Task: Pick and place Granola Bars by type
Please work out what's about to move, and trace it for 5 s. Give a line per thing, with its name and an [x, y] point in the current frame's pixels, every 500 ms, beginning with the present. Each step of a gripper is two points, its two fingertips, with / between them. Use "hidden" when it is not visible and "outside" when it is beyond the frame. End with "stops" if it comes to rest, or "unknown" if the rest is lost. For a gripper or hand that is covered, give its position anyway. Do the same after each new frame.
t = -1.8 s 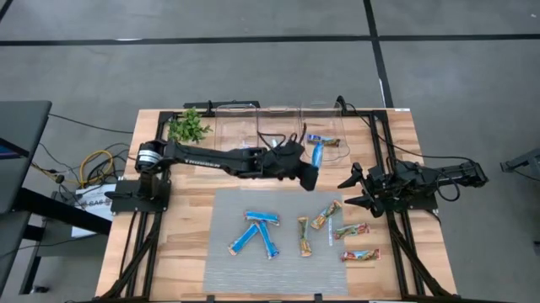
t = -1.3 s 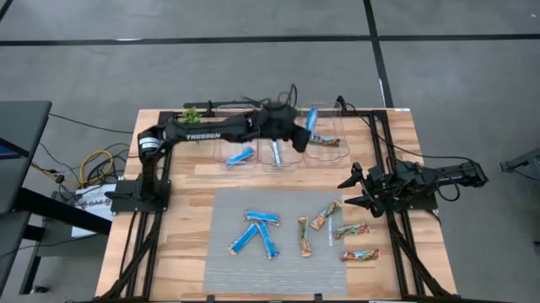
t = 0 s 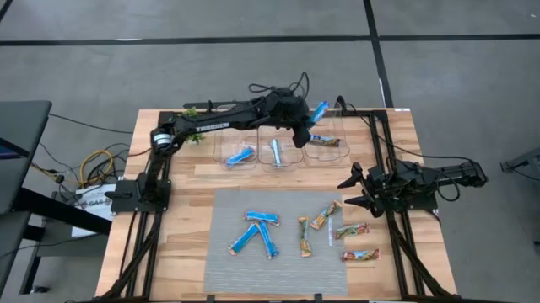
blue granola bar: [316, 116] [324, 125] [327, 136] [326, 150] [326, 156] stops
robot's left gripper: [312, 121]/[313, 123] [323, 131]/[324, 133] [322, 134]/[323, 140] [318, 131]/[322, 141] [323, 135]/[326, 145] [299, 146]/[304, 156] [267, 194]/[272, 203] [237, 226]/[244, 234] [234, 236]/[240, 246] [243, 239]/[248, 249] [244, 237]/[248, 244]

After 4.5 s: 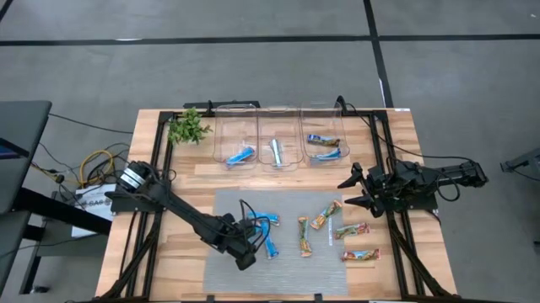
blue granola bar: [244, 239] [247, 237] [264, 239] [289, 217] [300, 180] [288, 131] [282, 121] [280, 137] [279, 147] [278, 151] [278, 151]
robot's left gripper: [243, 239]/[248, 249] [244, 237]/[248, 244] [257, 242]/[258, 246] [289, 223]/[291, 227] [302, 191]/[304, 195] [287, 133]/[290, 135] [277, 122]/[280, 123] [277, 141]/[280, 143] [275, 145]/[279, 149] [279, 146]/[285, 153] [291, 156]/[294, 166]

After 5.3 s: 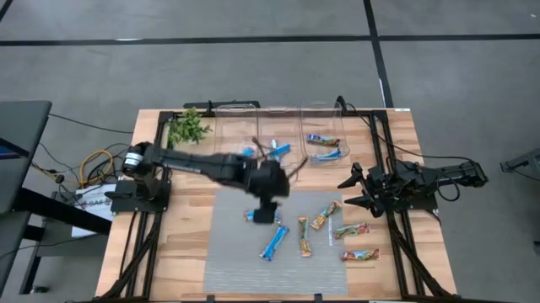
blue granola bar: [262, 217] [262, 217] [262, 217] [263, 217] [263, 217] [272, 214] [307, 191] [317, 159] [309, 143] hidden hidden
robot's left gripper: [283, 192]/[281, 204] [272, 211]/[270, 223] [262, 208]/[260, 218] [260, 210]/[258, 220] [260, 211]/[259, 218] [266, 214]/[266, 216] [312, 193]/[313, 195] [322, 167]/[323, 169] [285, 130]/[287, 132] [237, 115]/[239, 117] [233, 126]/[234, 127]

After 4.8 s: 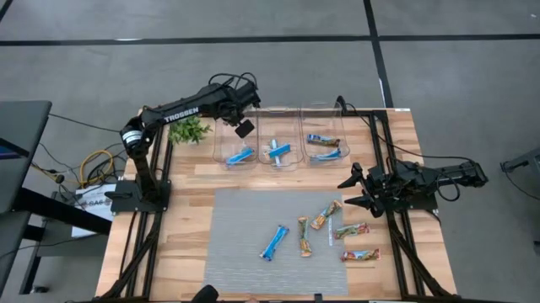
robot's left gripper: [233, 115]/[235, 116] [233, 140]/[234, 141] [236, 144]/[240, 148] [252, 121]/[257, 127] [297, 126]/[300, 135] [302, 167]/[303, 178] [295, 230]/[294, 241] [288, 235]/[289, 245] [284, 242]/[290, 248] [276, 241]/[279, 245] [272, 241]/[276, 247]

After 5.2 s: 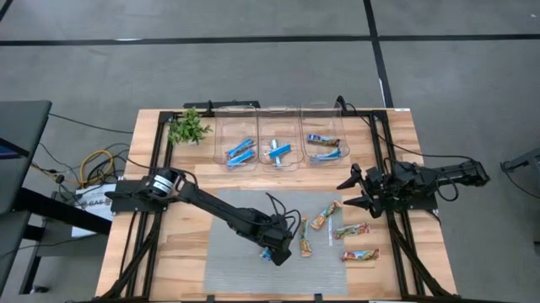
blue granola bar: [274, 242] [275, 242] [277, 239] [286, 238] [293, 235] [270, 237] [262, 239] [262, 238] [262, 237] [266, 235] [287, 214]
robot's left gripper: [272, 240]/[278, 248] [275, 242]/[280, 250] [276, 243]/[277, 244] [285, 237]/[286, 239] [295, 238]/[295, 240] [266, 240]/[267, 242] [262, 240]/[263, 243] [262, 237]/[265, 245] [263, 235]/[265, 240] [266, 237]/[267, 240] [286, 220]/[288, 223]

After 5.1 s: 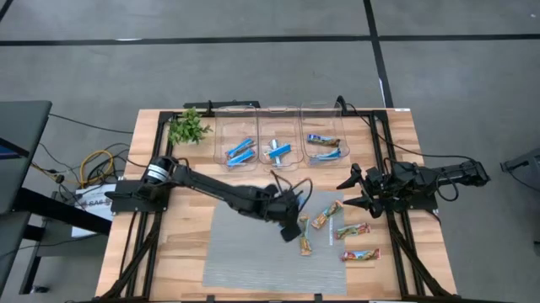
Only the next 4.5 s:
blue granola bar: [292, 209] [304, 168] [314, 134] [317, 126] [321, 139] [316, 151] stops
robot's left gripper: [292, 212]/[293, 214] [310, 154]/[312, 157] [316, 133]/[318, 136] [317, 118]/[318, 120] [324, 131]/[324, 134] [327, 133]/[326, 136] [322, 129]/[324, 133] [314, 185]/[315, 188] [303, 220]/[305, 223] [294, 230]/[291, 232]

